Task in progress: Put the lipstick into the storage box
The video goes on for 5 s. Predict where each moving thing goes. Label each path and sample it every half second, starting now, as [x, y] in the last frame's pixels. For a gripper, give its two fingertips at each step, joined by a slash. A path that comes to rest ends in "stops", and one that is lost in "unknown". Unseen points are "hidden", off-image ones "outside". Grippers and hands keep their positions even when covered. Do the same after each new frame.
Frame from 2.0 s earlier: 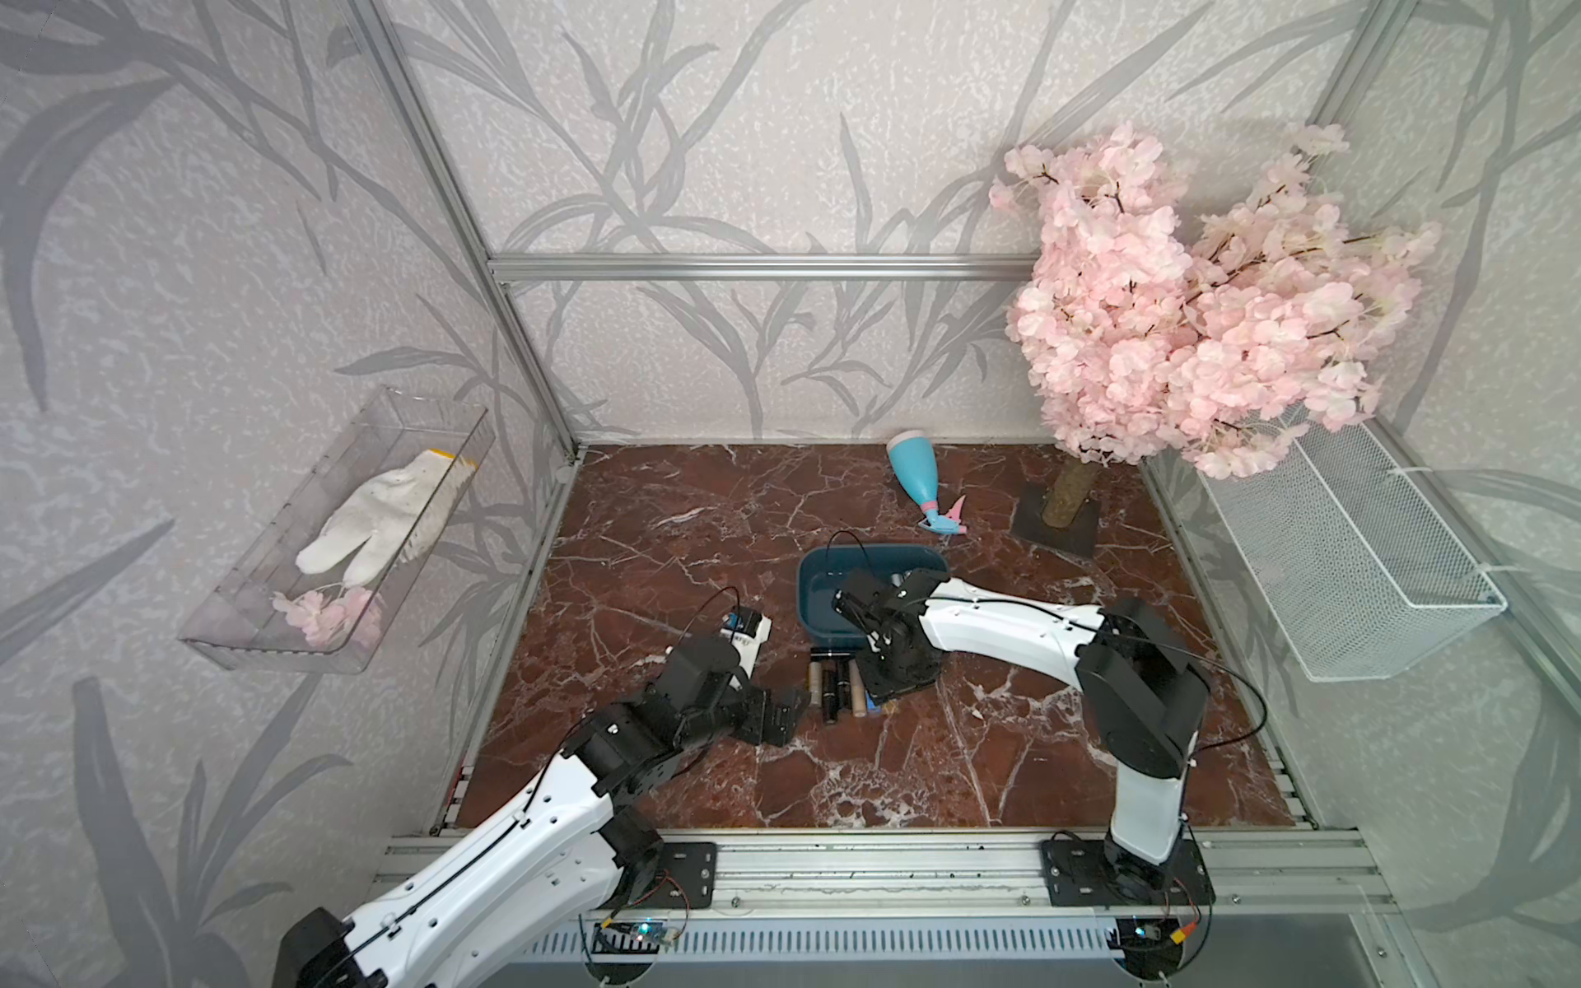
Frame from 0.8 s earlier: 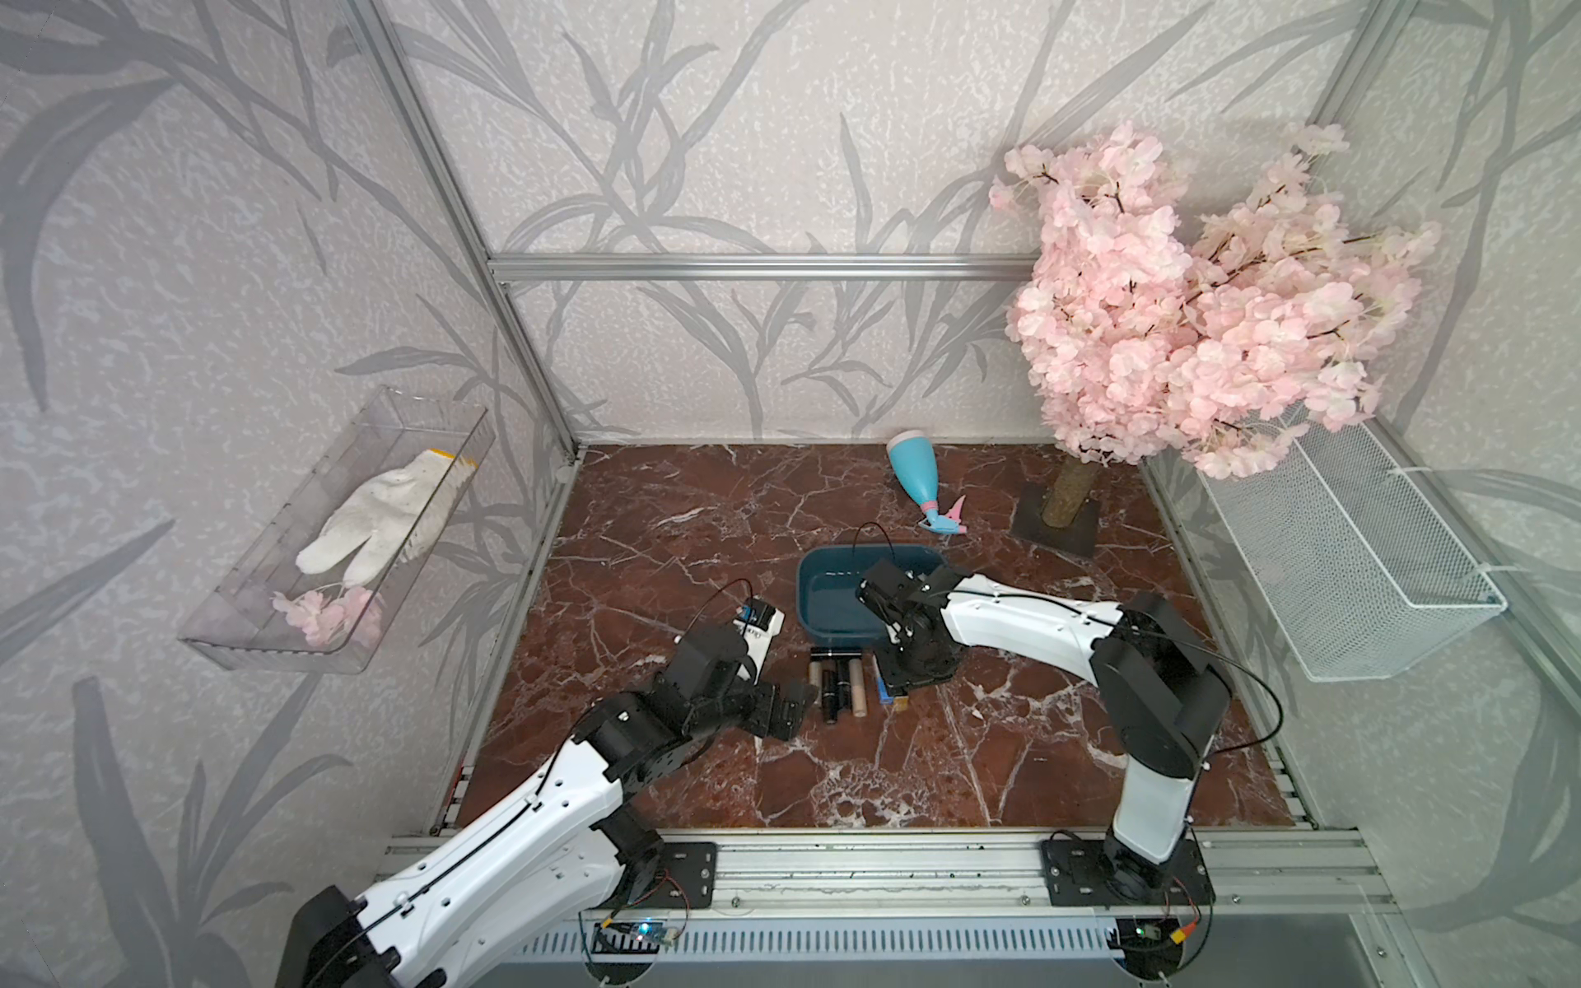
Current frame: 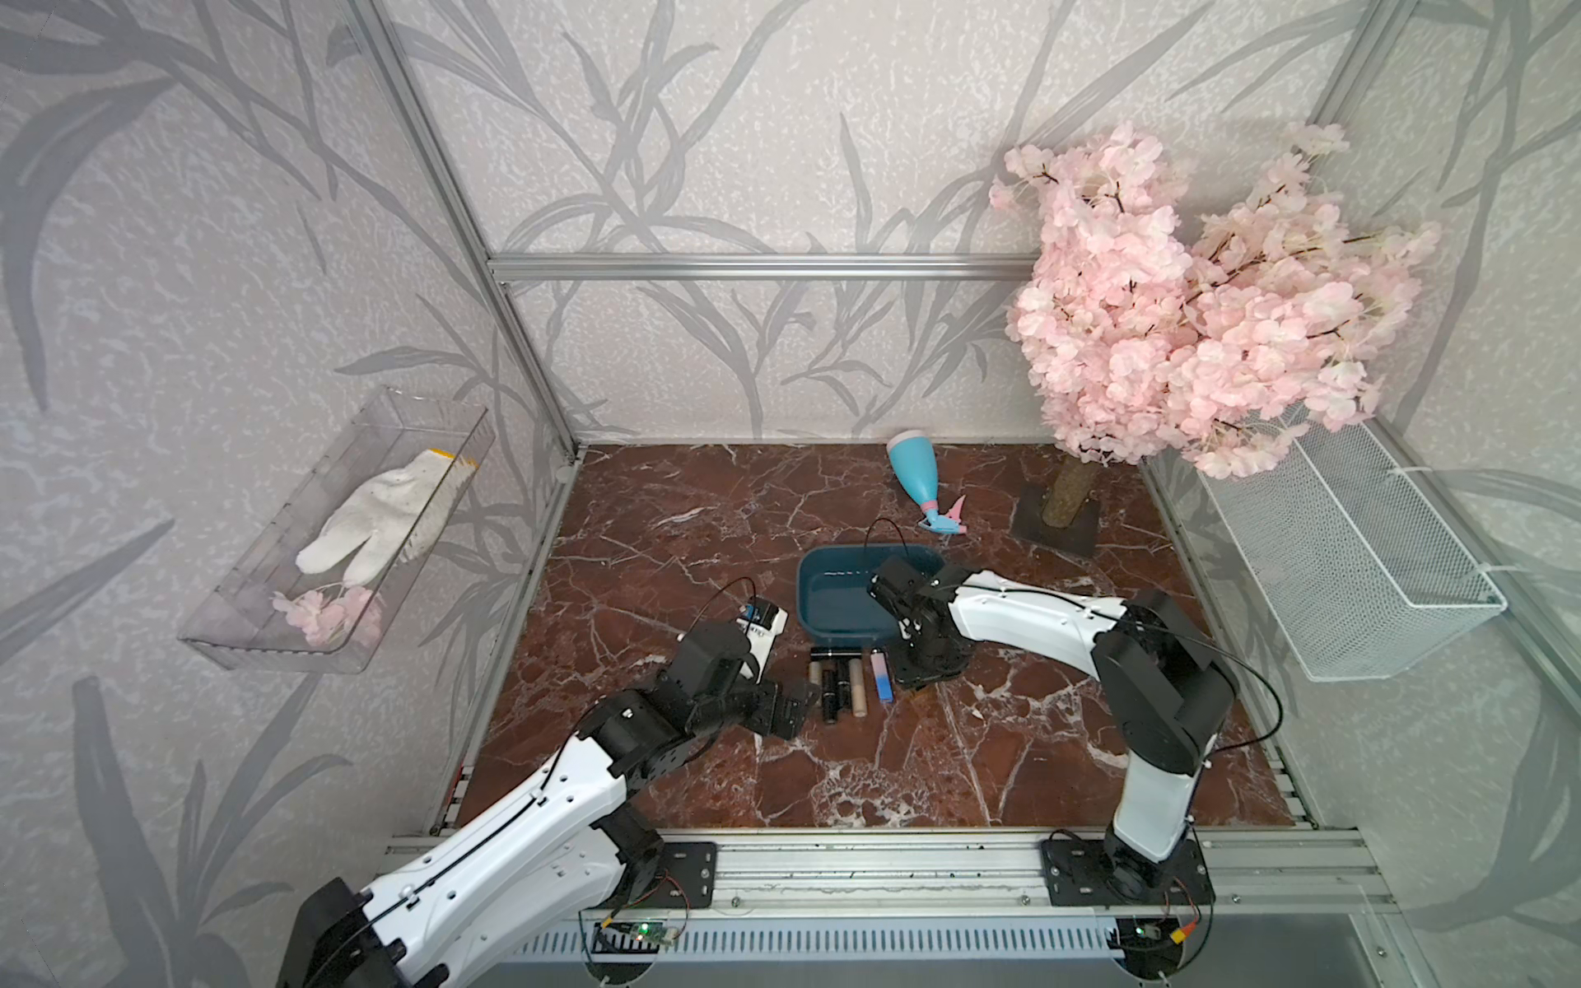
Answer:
black and gold lipstick: [907, 679] [912, 674] [949, 678] [932, 645] [886, 600] stops
robot's left gripper: [762, 668]/[818, 692] [762, 667]/[818, 691] [773, 658]/[828, 684] [808, 618]/[856, 663] [805, 607]/[852, 657] [799, 619]/[845, 669] [804, 633]/[847, 685] [806, 635]/[848, 688] [807, 636]/[849, 688] [809, 633]/[852, 684] [808, 625]/[853, 673]
robot's right gripper: [905, 683]/[929, 678] [901, 677]/[915, 673] [934, 701]/[949, 697] [935, 609]/[951, 606] [874, 595]/[889, 592] [874, 607]/[888, 604] [880, 606]/[894, 603] [883, 603]/[897, 601] [882, 603]/[901, 601] [882, 600]/[904, 598] [886, 583]/[908, 581]

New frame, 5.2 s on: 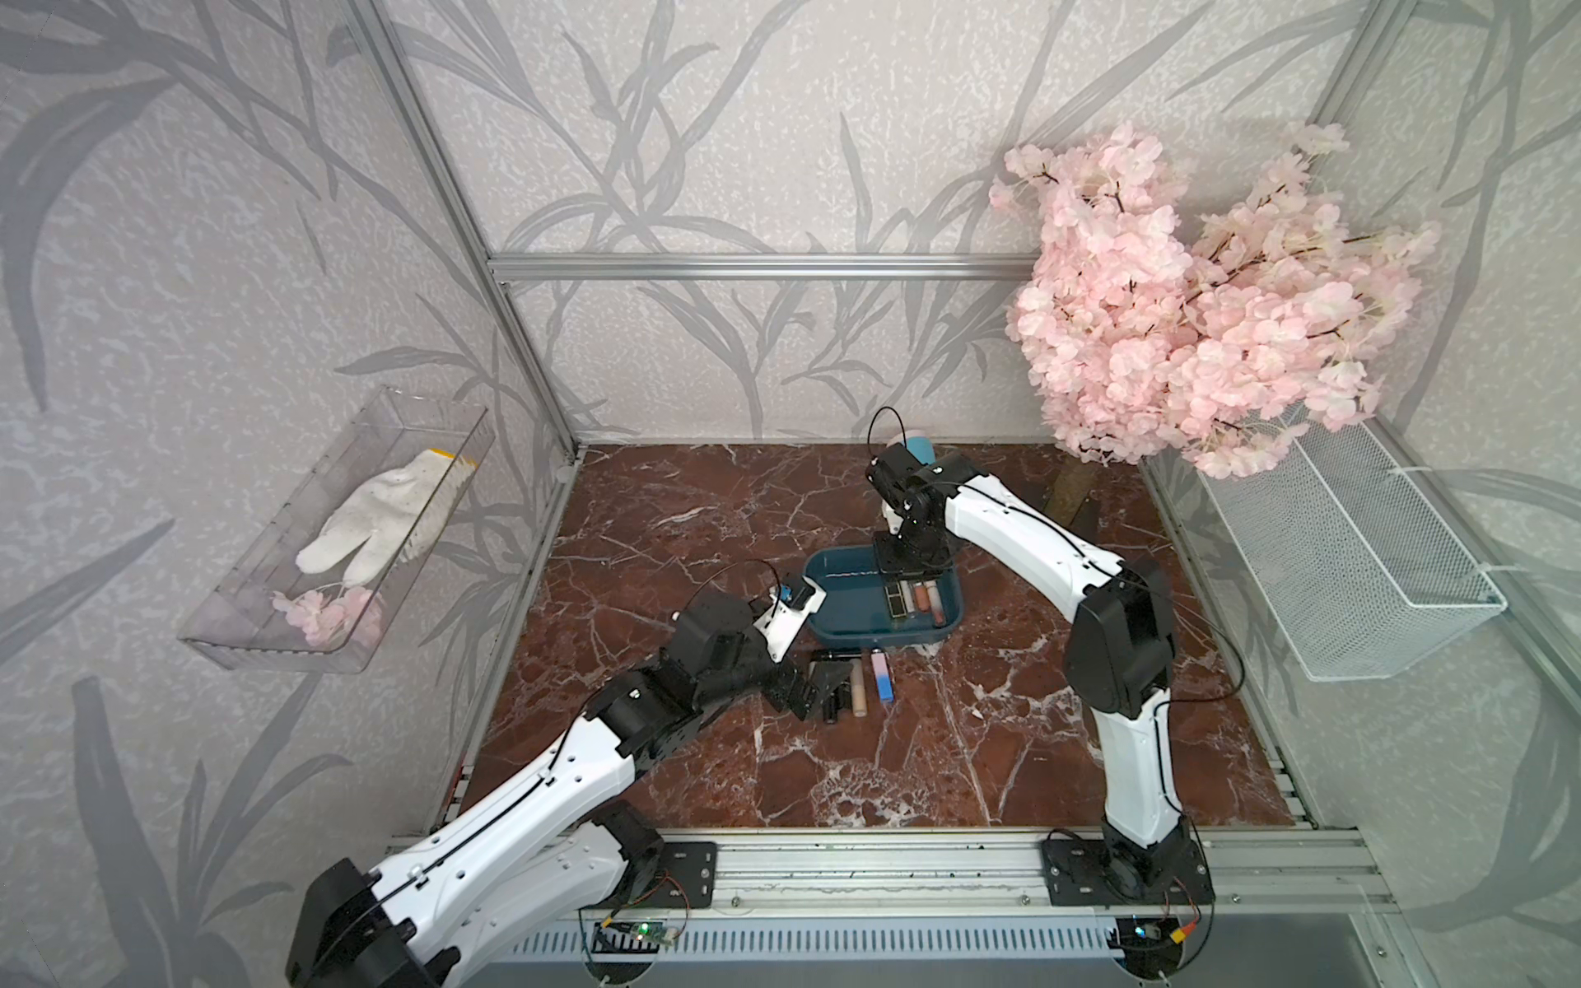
pink and blue lipstick: [882, 677] [882, 677] [882, 677] [882, 677] [882, 677] [886, 677] [894, 683] [897, 674] [894, 651] [887, 593] [880, 588]
robot's left gripper: [801, 621]/[849, 667] [782, 643]/[832, 684] [770, 659]/[820, 700] [774, 664]/[823, 705] [774, 664]/[823, 706] [775, 663]/[824, 705] [778, 665]/[827, 706] [790, 647]/[838, 687] [796, 639]/[844, 678] [788, 622]/[840, 657] [790, 614]/[845, 648]
robot's right gripper: [886, 582]/[909, 580] [882, 643]/[907, 638] [877, 687]/[902, 678] [872, 683]/[896, 674] [874, 685]/[898, 677] [876, 685]/[894, 679] [883, 687]/[896, 683] [893, 685]/[906, 681] [886, 652]/[900, 650] [877, 595]/[891, 595] [870, 593]/[883, 592]

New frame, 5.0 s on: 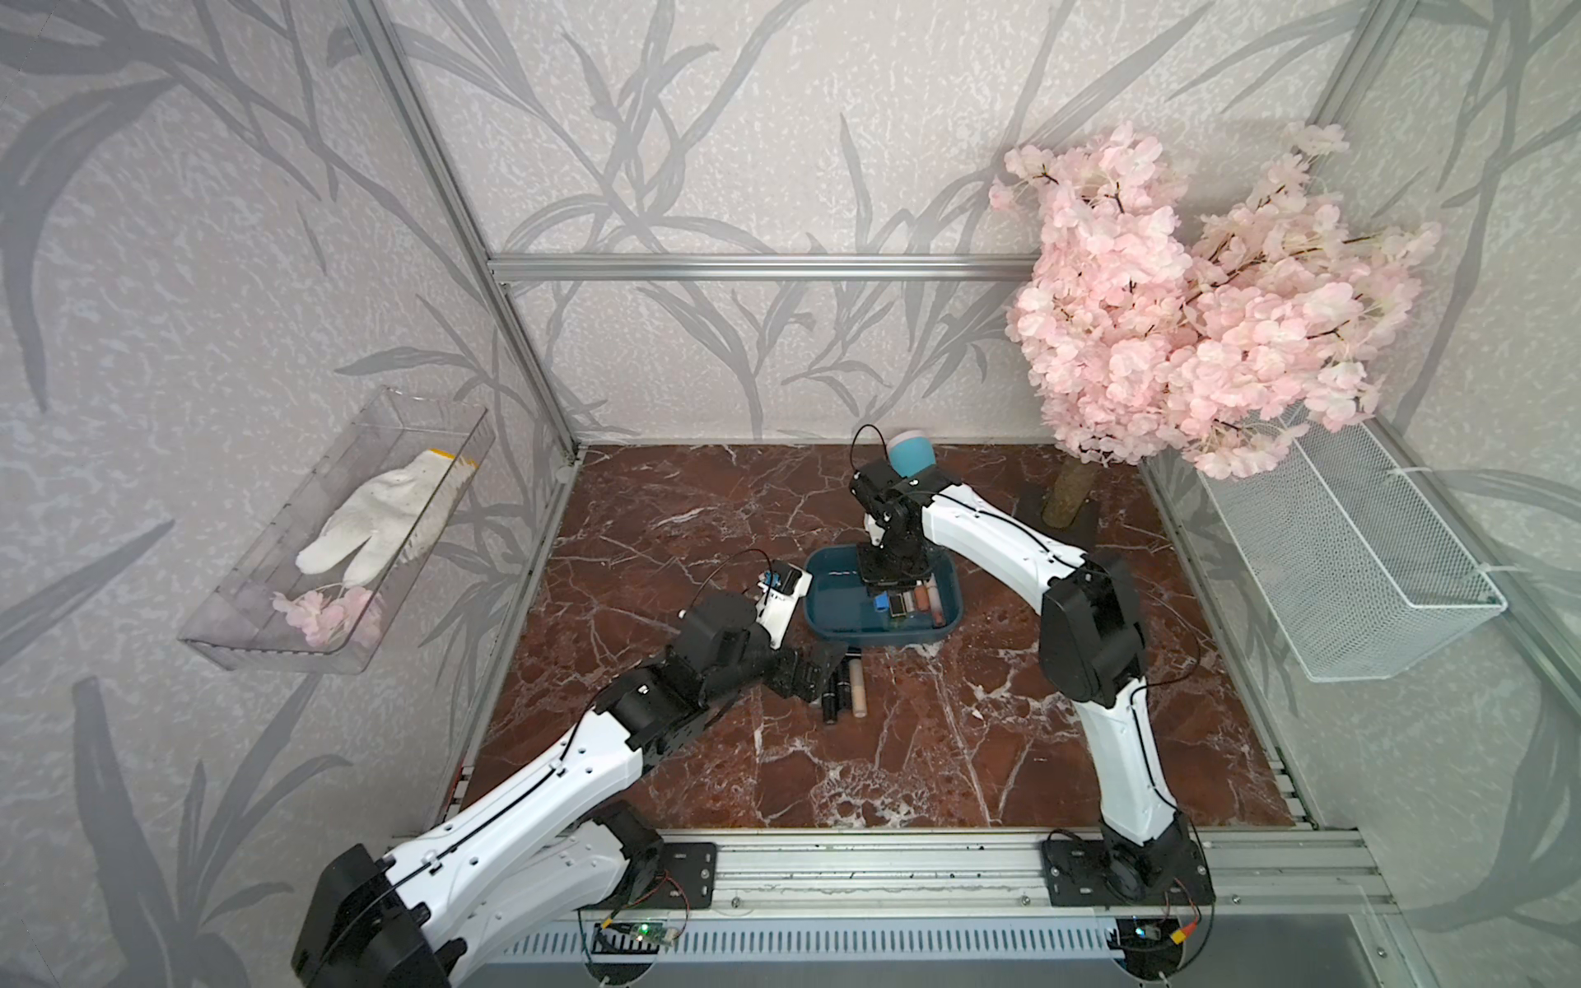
robot's left gripper: [790, 614]/[845, 648] [795, 620]/[847, 655] [803, 624]/[852, 664] [805, 626]/[853, 667] [803, 625]/[851, 667] [801, 623]/[850, 665] [793, 626]/[844, 663] [777, 642]/[829, 676] [770, 672]/[819, 708] stops
robot's right gripper: [870, 593]/[883, 592] [870, 600]/[882, 599] [872, 602]/[883, 601] [872, 602]/[883, 601] [868, 602]/[887, 601] [868, 595]/[889, 594] [855, 578]/[876, 581] [863, 628]/[884, 633] [852, 687]/[875, 686] [851, 702]/[874, 699] [851, 705]/[874, 700]

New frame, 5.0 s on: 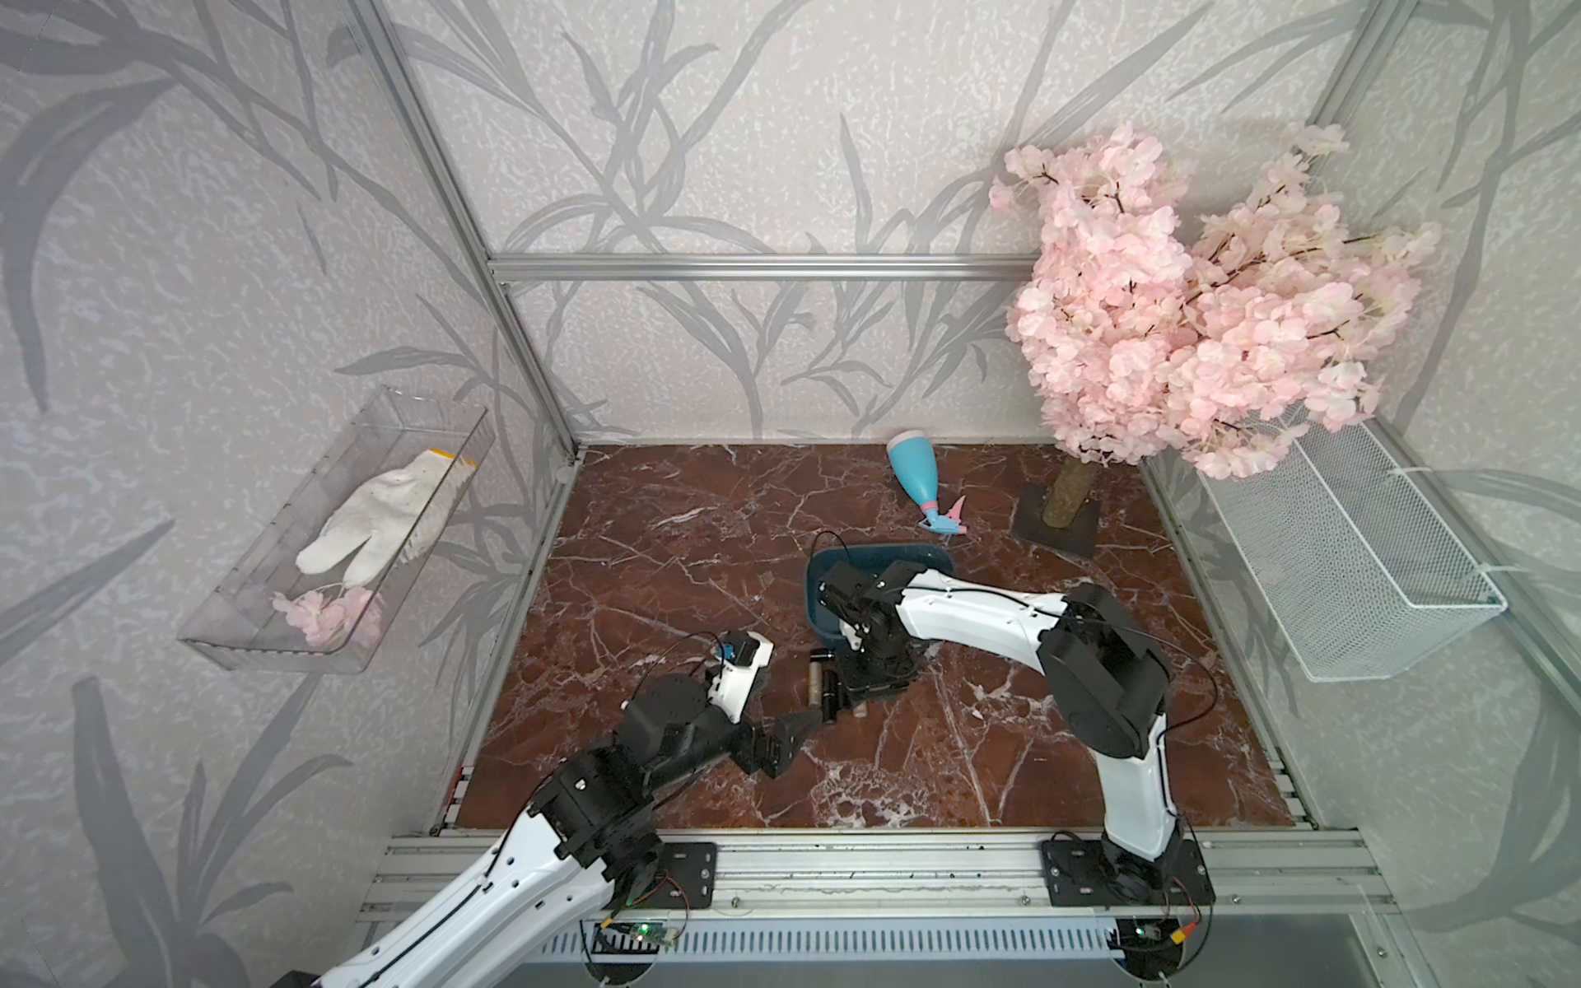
beige lipstick: [857, 687] [865, 687] [867, 687] [876, 691] [893, 692] [896, 663] [880, 604] [860, 595] stops
robot's left gripper: [771, 679]/[819, 717] [770, 679]/[819, 718] [775, 684]/[822, 727] [782, 684]/[827, 732] [792, 680]/[835, 728] [803, 661]/[848, 706] [806, 646]/[853, 690] stops
robot's right gripper: [851, 705]/[874, 700] [856, 700]/[879, 694] [853, 687]/[873, 680] [866, 692]/[879, 687] [881, 690]/[895, 686] [891, 662]/[905, 659] [874, 596]/[888, 595] [853, 592]/[866, 591] [849, 593]/[861, 592] [855, 597]/[867, 596] [865, 593]/[878, 592]

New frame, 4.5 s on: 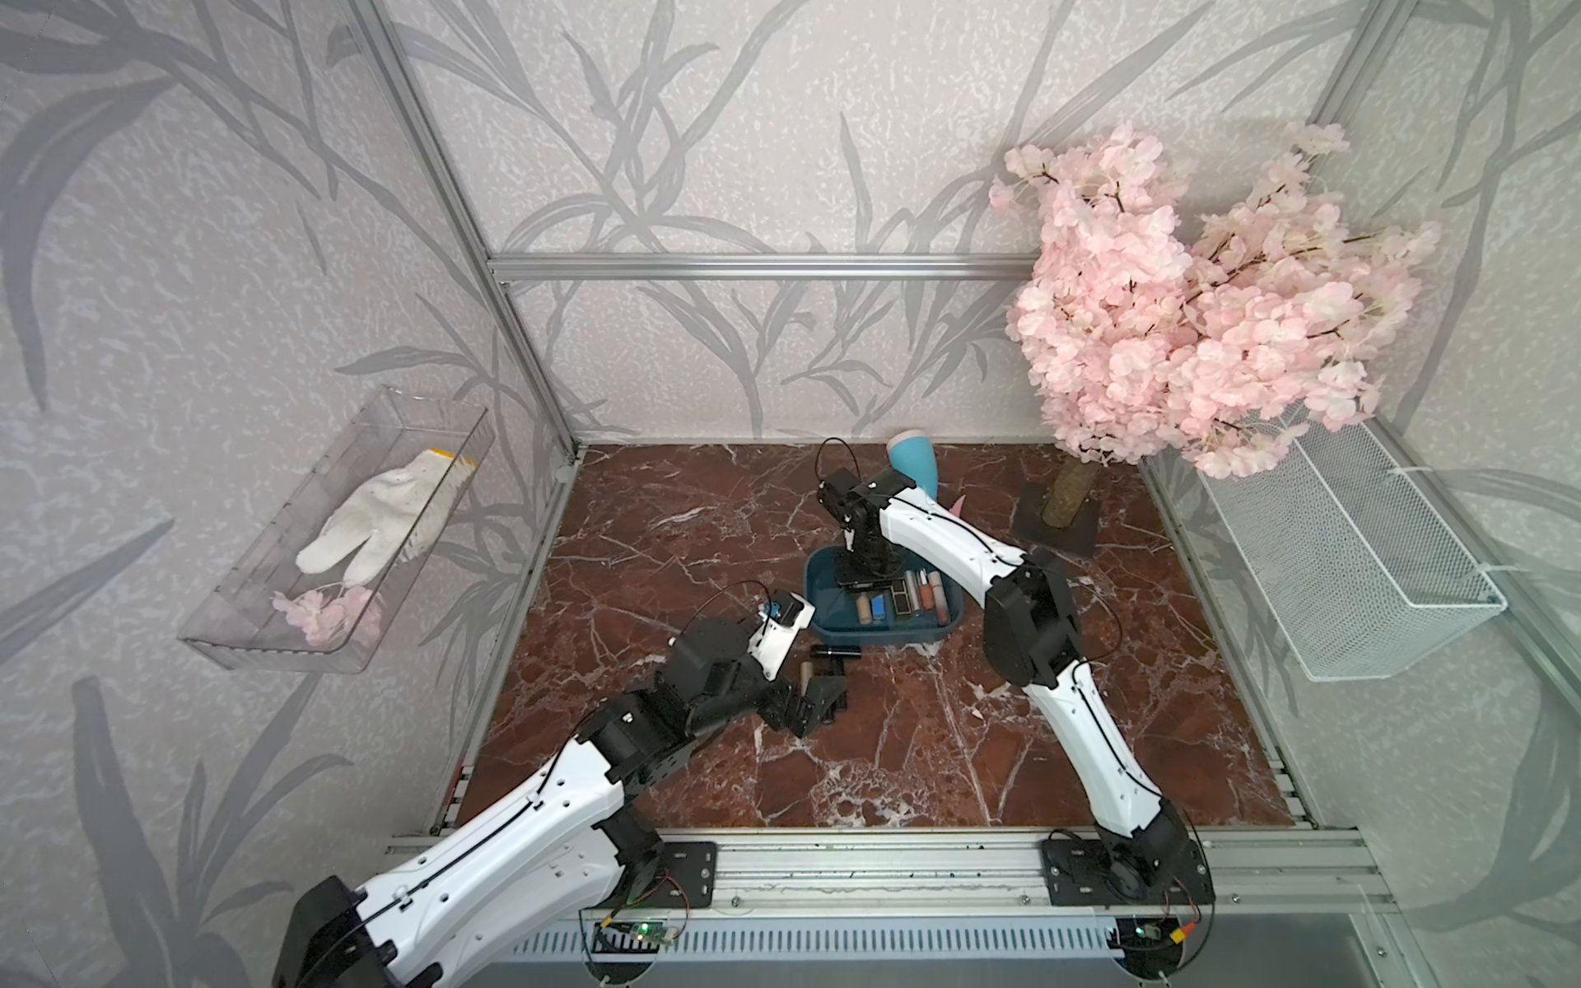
robot's left gripper: [794, 641]/[844, 684] [798, 644]/[846, 689] [796, 646]/[844, 690] [796, 645]/[844, 690] [784, 638]/[836, 676] [770, 631]/[826, 663] [748, 650]/[804, 679] [752, 660]/[807, 690] stops
robot's right gripper: [855, 597]/[867, 596] [865, 593]/[878, 592] [864, 595]/[882, 593] [865, 597]/[884, 595] [862, 586]/[882, 584] [871, 626]/[892, 622] [859, 686]/[880, 679] [833, 701]/[855, 694] [831, 696]/[852, 689] stops

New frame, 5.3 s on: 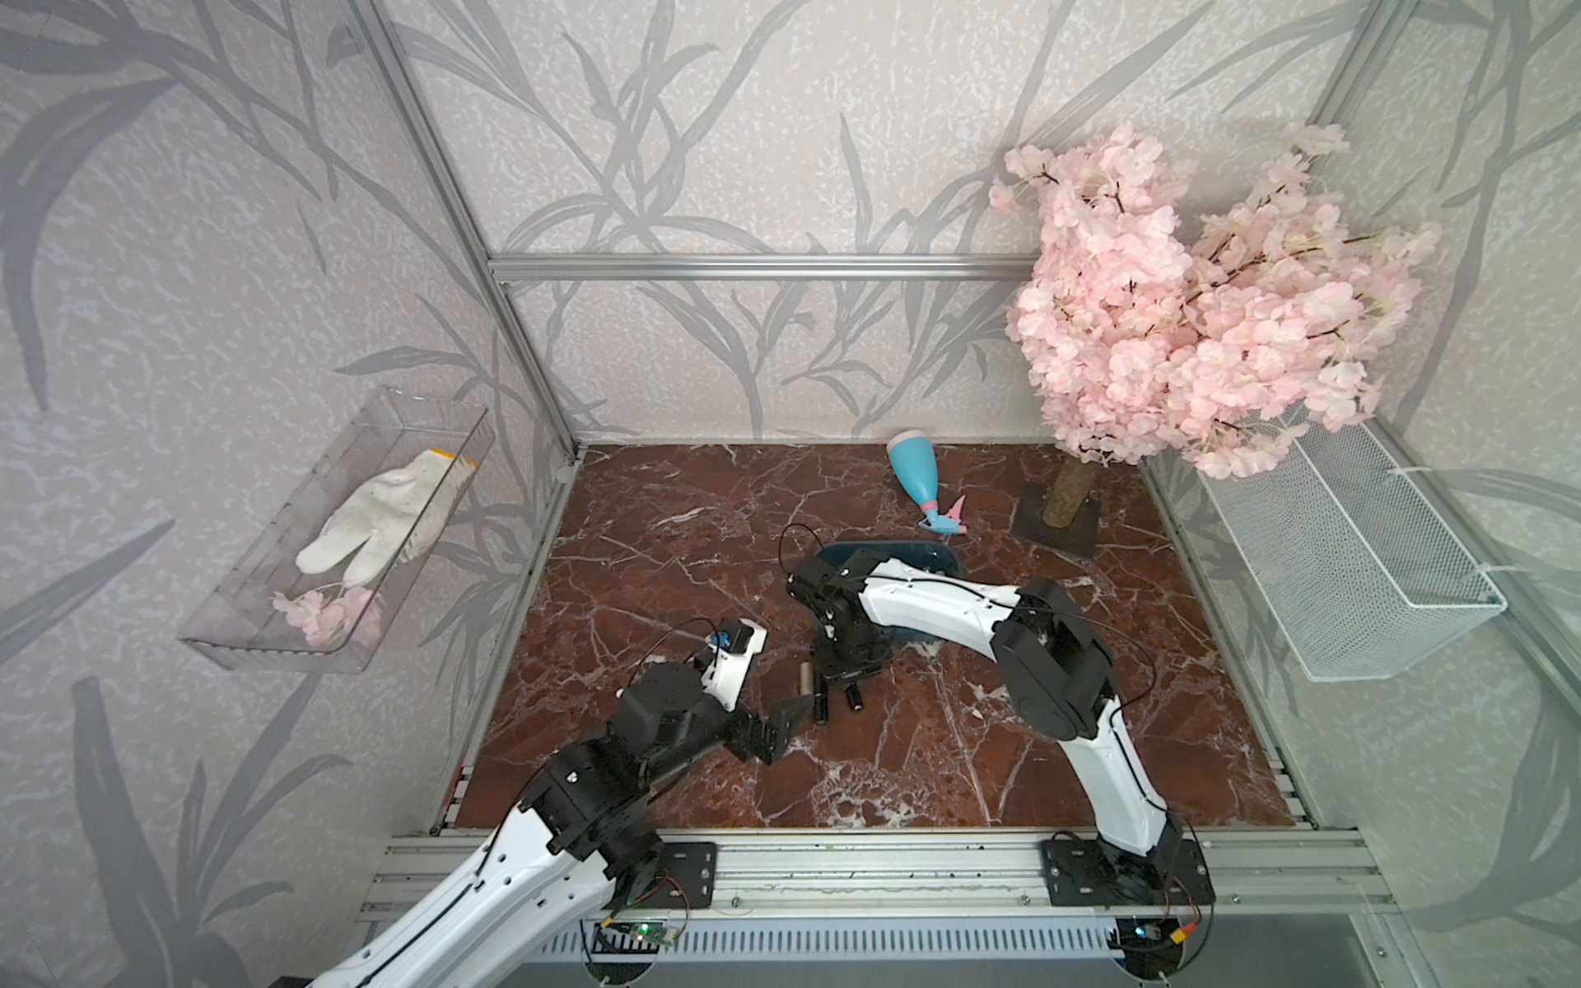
black lipstick: [852, 689] [867, 665] [878, 626] [871, 600] [864, 592] [872, 599] [876, 603] [877, 603] [878, 603] [879, 603] hidden
robot's left gripper: [759, 665]/[811, 701] [775, 653]/[827, 689] [791, 629]/[843, 664] [797, 620]/[850, 657] [798, 630]/[848, 672] [798, 635]/[847, 680] [797, 640]/[845, 685] [799, 643]/[847, 689] [802, 650]/[848, 696] [802, 649]/[848, 696] [786, 635]/[838, 676]
robot's right gripper: [841, 687]/[854, 683] [849, 679]/[862, 675] [871, 616]/[885, 615] [854, 586]/[867, 586] [855, 586]/[868, 586] [863, 596]/[876, 595] [869, 602]/[881, 600] stops

